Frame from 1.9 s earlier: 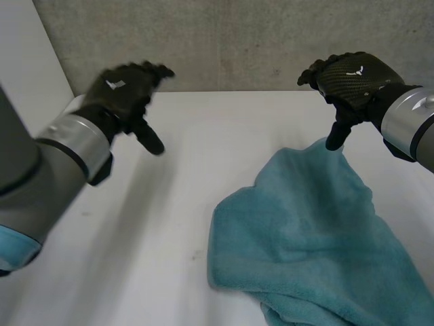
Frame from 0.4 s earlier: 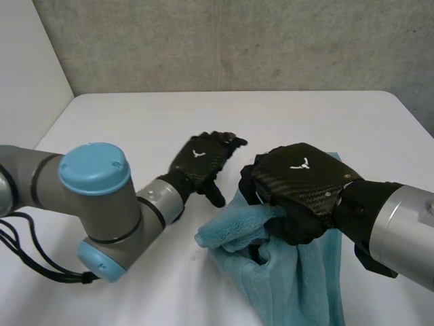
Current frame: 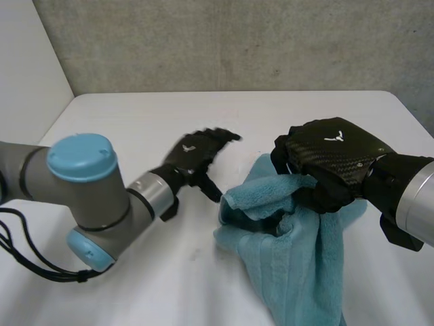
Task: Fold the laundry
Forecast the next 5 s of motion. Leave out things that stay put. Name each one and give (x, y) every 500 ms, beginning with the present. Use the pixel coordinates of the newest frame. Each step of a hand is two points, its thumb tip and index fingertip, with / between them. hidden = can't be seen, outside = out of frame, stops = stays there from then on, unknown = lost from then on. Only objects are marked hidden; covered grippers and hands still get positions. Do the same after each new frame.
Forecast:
teal towel: (295, 238) (298, 241) (278, 234) (210, 234) (210, 238) (202, 219) (216, 208) (244, 177) (234, 136) (241, 173) (235, 172)
left robot hand: (220, 199)/(239, 138) (234, 242)/(256, 178) (199, 166)/(202, 149) (158, 139)/(170, 118) (144, 139)/(151, 121) (141, 140)/(146, 123) (144, 158)/(146, 139) (151, 132)/(155, 114) (134, 138)/(141, 119) (145, 173)/(153, 152) (143, 167)/(150, 146)
right robot hand: (297, 196)/(282, 174) (296, 192)/(282, 171) (323, 187)/(313, 175) (328, 151)/(322, 145) (249, 299)/(212, 244) (231, 274)/(202, 234) (265, 228)/(248, 203) (341, 121)/(336, 105) (335, 122)/(324, 109) (342, 184)/(322, 140) (327, 199)/(312, 157)

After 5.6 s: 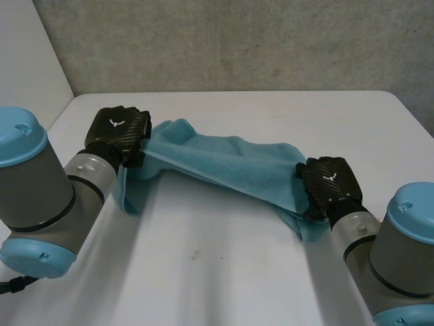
teal towel: (227, 171) (242, 174) (252, 179) (245, 153) (250, 40) (248, 136) (250, 152) (246, 132) (241, 109) (241, 67) (237, 162)
left robot hand: (141, 160)/(148, 139) (139, 180)/(142, 155) (133, 196)/(134, 169) (115, 202)/(123, 178) outside (108, 162)/(113, 139) (101, 160)/(105, 138) (84, 114)/(88, 93) (64, 58)/(70, 37) (85, 88)/(87, 67) (93, 193)/(101, 172)
right robot hand: (308, 216)/(300, 178) (347, 185)/(341, 158) (377, 171)/(371, 152) (371, 216)/(357, 197) outside (357, 206)/(352, 175) (386, 194)/(382, 177) (406, 130)/(400, 114) (422, 54)/(414, 34) (391, 90)/(383, 68) (375, 196)/(363, 179)

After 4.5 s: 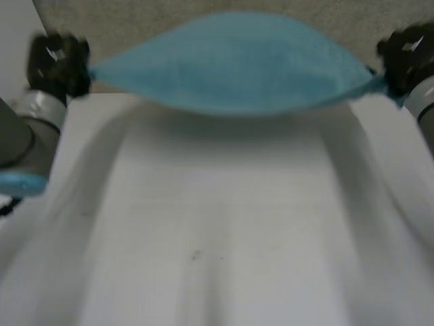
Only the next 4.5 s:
teal towel: (241, 67) (237, 162) (237, 200) (237, 203) (237, 197) (237, 192) (237, 192) (237, 193) (236, 197) (234, 200)
left robot hand: (85, 88)/(87, 67) (93, 193)/(101, 172) (90, 187)/(107, 162) (86, 182)/(105, 148) (83, 176)/(101, 133) (79, 171)/(96, 118) (97, 178)/(110, 121) (111, 181)/(122, 121) (119, 178)/(132, 116) (126, 174)/(141, 112)
right robot hand: (391, 90)/(383, 68) (375, 196)/(363, 179) (399, 201)/(374, 177) (404, 192)/(381, 159) (404, 180)/(387, 137) (404, 168)/(393, 115) (399, 195)/(391, 165) (374, 209)/(364, 186) (319, 203)/(302, 167) (265, 197)/(240, 148)

